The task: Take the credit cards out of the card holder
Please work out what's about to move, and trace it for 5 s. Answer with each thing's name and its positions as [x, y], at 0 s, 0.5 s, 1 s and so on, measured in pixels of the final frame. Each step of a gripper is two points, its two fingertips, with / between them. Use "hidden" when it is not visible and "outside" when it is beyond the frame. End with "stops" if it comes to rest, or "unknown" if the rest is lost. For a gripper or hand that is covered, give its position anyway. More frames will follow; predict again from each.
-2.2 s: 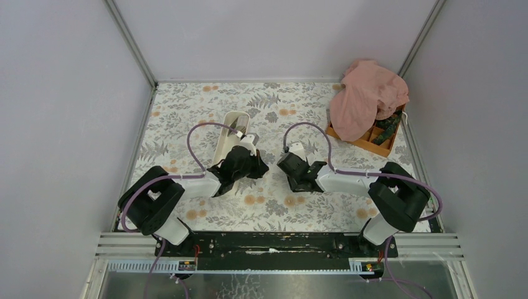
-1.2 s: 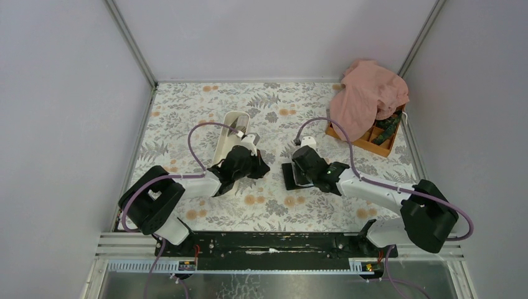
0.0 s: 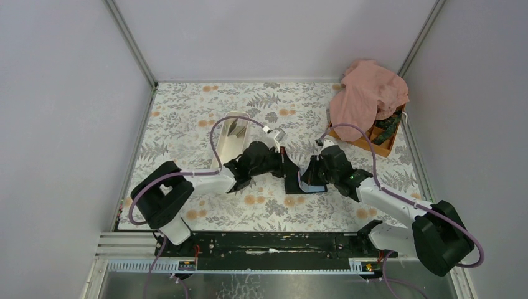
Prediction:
black card holder with clear sleeves: [305, 181] [306, 181] [306, 181] [308, 180] [311, 180] [311, 181] [311, 181] [312, 181] stops
robot's left gripper: [300, 169]/[300, 169] [305, 176]/[305, 176] [301, 178]/[301, 178] [298, 180]/[298, 180] [299, 181]/[299, 181] [302, 181]/[302, 181] [314, 178]/[314, 178] [314, 182]/[314, 182] stops
robot's right gripper: [302, 177]/[302, 177] [303, 178]/[303, 178] [304, 177]/[304, 177] [306, 176]/[306, 176] [312, 176]/[314, 176] [316, 177]/[322, 177] [322, 179]/[328, 180] [328, 177]/[334, 178] [327, 171]/[334, 173] [321, 172]/[332, 173] [320, 180]/[329, 181]

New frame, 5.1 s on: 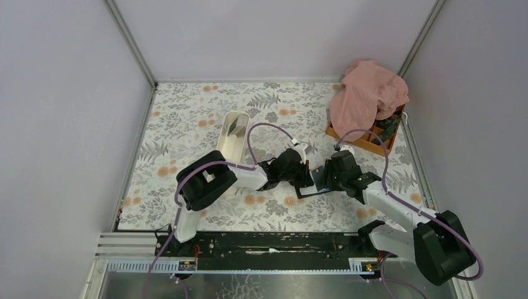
robot's right gripper: [322, 181]/[331, 182] [328, 179]/[335, 180] [333, 175]/[336, 176] [328, 169]/[331, 170] [325, 167]/[328, 168] [321, 169]/[323, 169] [316, 170]/[318, 170] [315, 172]/[318, 172] [310, 174]/[316, 175] [310, 178]/[316, 178] [316, 177]/[321, 177]

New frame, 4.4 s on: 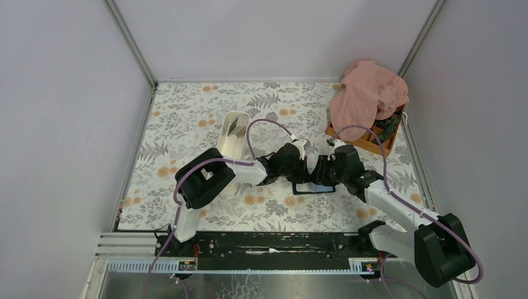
robot's right gripper: [309, 178]/[316, 178] [314, 176]/[319, 176] [322, 178]/[322, 178] [321, 176]/[325, 177] [326, 179]/[326, 179] [326, 181]/[326, 181] [323, 178]/[323, 178] [319, 176]/[324, 177] [318, 176]/[318, 176] [309, 179]/[312, 179] [306, 179]/[312, 179]

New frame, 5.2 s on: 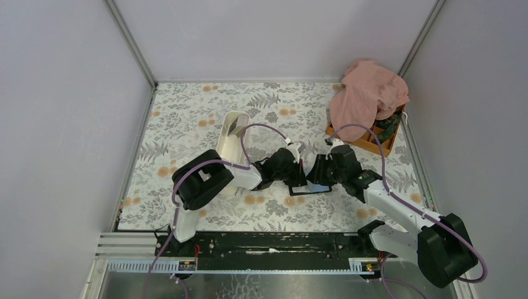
robot's left gripper: [308, 183]/[308, 183] [308, 183]/[308, 183] [308, 183]/[308, 183] [308, 183]/[308, 183] [289, 173]/[289, 173] [285, 170]/[285, 170] [290, 171]/[290, 171] [294, 183]/[294, 183] [295, 187]/[295, 187] stops

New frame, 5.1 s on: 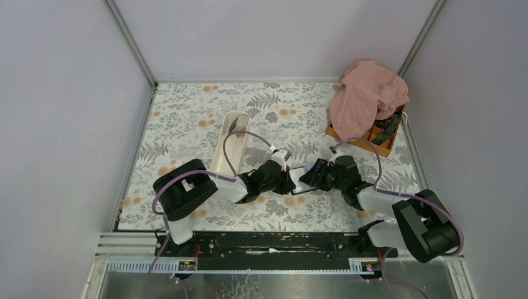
robot's right gripper: [299, 179]/[308, 181] [298, 175]/[305, 177] [295, 181]/[302, 183] [295, 185]/[302, 187] [300, 184]/[305, 186] [307, 182]/[309, 183] [308, 182]/[309, 183] [310, 182]/[312, 183] [312, 183]/[313, 183] [314, 184]/[314, 184] [318, 184]/[318, 184]

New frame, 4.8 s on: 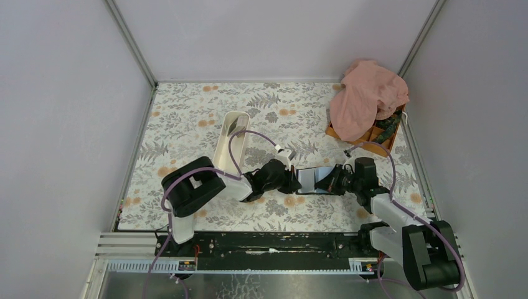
black card holder with clear sleeves: [317, 180] [318, 182] [319, 182] [318, 182] [309, 182] [301, 182] [299, 182] [300, 182] [300, 182] [302, 181] [304, 180]
robot's left gripper: [301, 187]/[301, 187] [302, 187]/[302, 187] [302, 187]/[302, 187] [303, 187]/[303, 187] [296, 187]/[296, 187] [282, 186]/[282, 186] [278, 185]/[281, 186] [285, 185]/[287, 186] [281, 190]/[282, 190] [285, 189]/[286, 189] [288, 188]/[289, 188]
robot's right gripper: [316, 184]/[316, 184] [322, 184]/[322, 184] [333, 176]/[333, 176] [325, 178]/[330, 181] [322, 180]/[328, 183] [321, 180]/[327, 183] [322, 178]/[324, 179] [316, 180]/[318, 181] [311, 181]/[314, 183] [304, 184]/[310, 186] [300, 182]/[306, 184]

